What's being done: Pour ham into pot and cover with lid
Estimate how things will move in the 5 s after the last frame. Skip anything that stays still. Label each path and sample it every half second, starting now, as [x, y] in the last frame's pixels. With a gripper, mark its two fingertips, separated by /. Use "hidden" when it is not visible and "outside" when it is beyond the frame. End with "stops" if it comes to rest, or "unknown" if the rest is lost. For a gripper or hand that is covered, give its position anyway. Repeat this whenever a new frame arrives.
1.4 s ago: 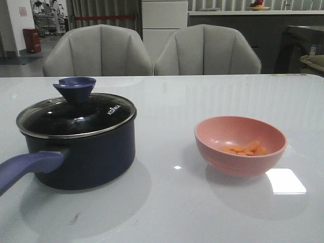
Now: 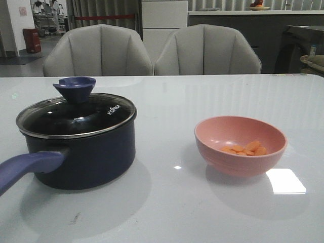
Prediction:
robot's left gripper: outside outside outside outside outside [15, 28]/[56, 21] [69, 55]/[107, 51] [76, 80]/[113, 79] [80, 90]/[115, 89] [83, 91]/[113, 90] [82, 90]/[111, 90]

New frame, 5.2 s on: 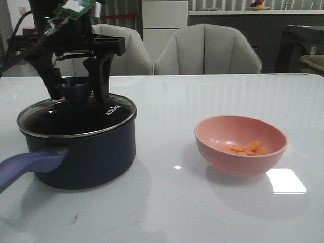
glass lid with blue knob: [77, 112] hidden hidden hidden hidden [3, 151] stops
robot's left gripper: [83, 88]/[111, 88] [84, 73]/[112, 73] outside/[15, 40] outside outside outside outside outside outside stops

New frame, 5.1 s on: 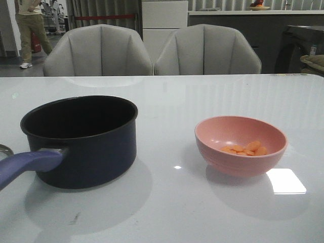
pink bowl: [240, 145] [240, 145] [240, 145] [235, 128] [230, 111] [225, 93] [139, 7] [71, 2] [61, 0] [72, 16] [95, 35]
orange ham slices: [245, 150] [245, 150] [245, 150] [240, 133] [235, 116] [229, 99] [141, 17] [77, 28] [76, 57] hidden hidden
robot's right gripper: outside outside [292, 83]/outside [270, 133]/[304, 135] [272, 145]/[283, 146] [257, 90]/[268, 92] outside outside outside outside [123, 32]/[134, 32]

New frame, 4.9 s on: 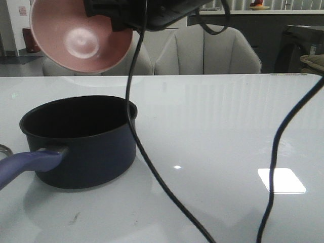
pink bowl: [81, 28] [158, 65] [233, 102] [237, 143] stops
robot's right gripper: [117, 22]/[127, 22] [197, 61]/[207, 61] [264, 98]/[274, 99] [267, 133]/[283, 133] [273, 101]/[295, 101] [313, 16]/outside outside outside outside stops

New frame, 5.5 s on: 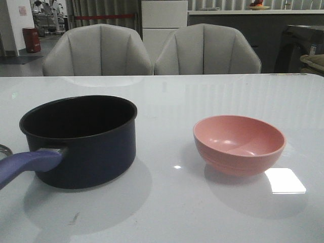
glass lid with blue knob: [3, 151] [3, 151] [3, 151] [2, 143] [0, 118] [24, 90] [65, 99] [77, 97] [73, 105] [72, 110] [70, 113]
dark blue pot: [77, 143] [77, 143] [77, 143] [77, 143] [77, 143] [77, 143] [77, 143] [77, 143] [75, 144] [73, 145] [71, 145]
robot's left gripper: outside outside outside outside outside [31, 60]/[54, 58] [71, 71]/[93, 71] [85, 67]/[107, 68] [81, 78]/[103, 80] [81, 85]/[104, 88] [80, 66]/[110, 70]

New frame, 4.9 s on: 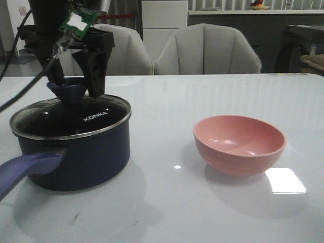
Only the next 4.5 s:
robot's left gripper: [80, 75]/[110, 79] [9, 18]/[44, 18] outside outside stops

